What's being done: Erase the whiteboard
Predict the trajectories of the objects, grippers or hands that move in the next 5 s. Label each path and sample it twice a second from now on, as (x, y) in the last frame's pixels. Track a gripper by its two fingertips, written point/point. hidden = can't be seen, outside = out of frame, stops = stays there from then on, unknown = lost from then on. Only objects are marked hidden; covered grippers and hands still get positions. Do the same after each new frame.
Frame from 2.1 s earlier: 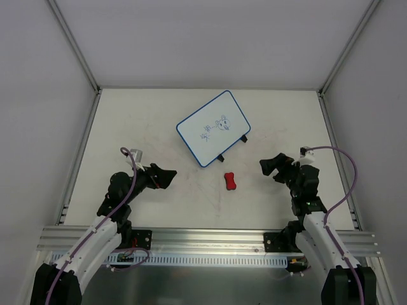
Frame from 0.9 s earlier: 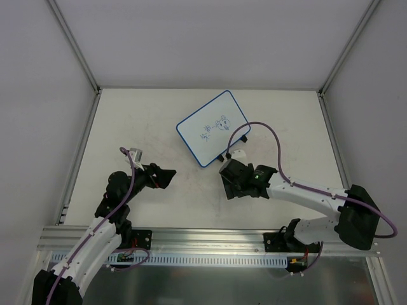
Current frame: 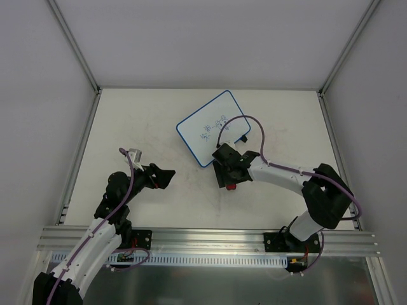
red bone-shaped eraser: (230, 181) (230, 181) (230, 181) (230, 181) (227, 170) (219, 153) (212, 136) (211, 132) (209, 131) (208, 134) (206, 137)
left gripper: (176, 171)/(171, 173) (176, 171)/(171, 173) (176, 171)/(171, 173) (176, 171)/(171, 173) (178, 164)/(173, 167) (181, 149)/(177, 153) (184, 134)/(179, 137) (189, 130)/(185, 134) (190, 131)/(186, 134) (190, 134)/(187, 135) (189, 135)/(188, 135)
right gripper: (220, 187)/(237, 184) (221, 185)/(237, 182) (223, 184)/(236, 181) (226, 183)/(234, 181) (223, 172)/(231, 170) (216, 155)/(223, 151) (209, 138)/(216, 134) (208, 135)/(216, 131) (206, 134)/(213, 129) (204, 136)/(212, 131) (203, 139)/(210, 134)

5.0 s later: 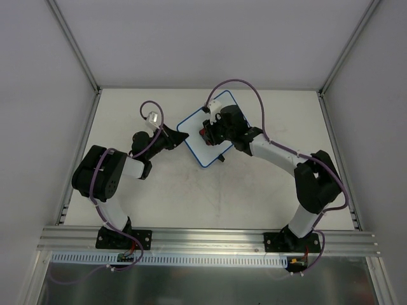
red bone-shaped eraser: (206, 137) (202, 134) (200, 131) (204, 134) (211, 139) (214, 143) (211, 138) (205, 130) (203, 124) (210, 131) (215, 136)
right gripper: (203, 139)/(211, 134) (199, 136)/(207, 132) (197, 133)/(204, 129) (201, 136)/(208, 132) (207, 141)/(215, 137) (210, 144)/(218, 141) (207, 140)/(215, 136) (202, 131)/(209, 127) (199, 126)/(207, 121) (207, 133)/(215, 129) (212, 138)/(220, 135)

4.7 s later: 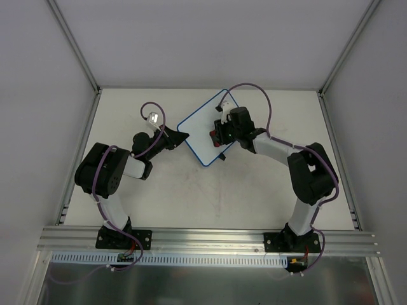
red bone-shaped eraser: (216, 139) (215, 135) (211, 121) (214, 118) (226, 132) (224, 128) (218, 117) (224, 121) (231, 127) (227, 122) (220, 113)
right gripper: (212, 140)/(220, 137) (211, 136)/(219, 133) (208, 122)/(215, 119) (211, 120)/(219, 116) (222, 133)/(230, 131) (221, 128)/(228, 126) (215, 118)/(223, 116) (221, 121)/(228, 119) (228, 127)/(236, 126) (224, 121)/(232, 121) (217, 112)/(224, 112)

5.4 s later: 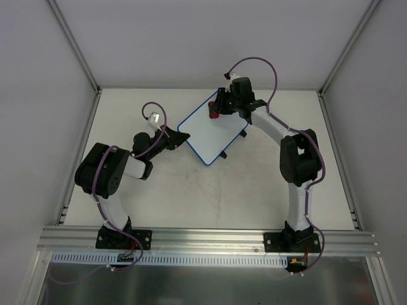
red bone-shaped eraser: (214, 110) (229, 120) (228, 130) (211, 139) (208, 145) (224, 161) (245, 182) (246, 185) stops
left gripper: (190, 135)/(189, 136) (190, 135)/(189, 136) (190, 135)/(189, 136) (190, 135)/(189, 136) (190, 135)/(189, 136) (190, 135)/(189, 136) (190, 135)/(189, 136) (191, 136)/(189, 137) (192, 138)/(188, 139) (193, 140)/(189, 142) (190, 145)/(185, 148)
right gripper: (211, 110)/(218, 109) (226, 120)/(233, 119) (224, 130)/(232, 129) (208, 140)/(215, 137) (205, 147)/(213, 143) (221, 162)/(229, 159) (241, 183)/(249, 181) (241, 186)/(251, 184) (240, 187)/(252, 185) (239, 187)/(254, 185) (241, 188)/(257, 186)

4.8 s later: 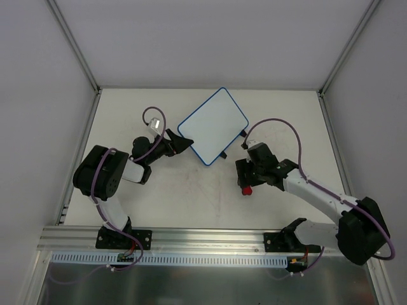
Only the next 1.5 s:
left gripper: (194, 141)/(189, 144) (186, 149)/(181, 152) (172, 163)/(167, 166) (170, 172)/(166, 175)
right gripper: (239, 186)/(255, 184) (244, 189)/(259, 189) (254, 198)/(269, 198) (256, 197)/(270, 198)

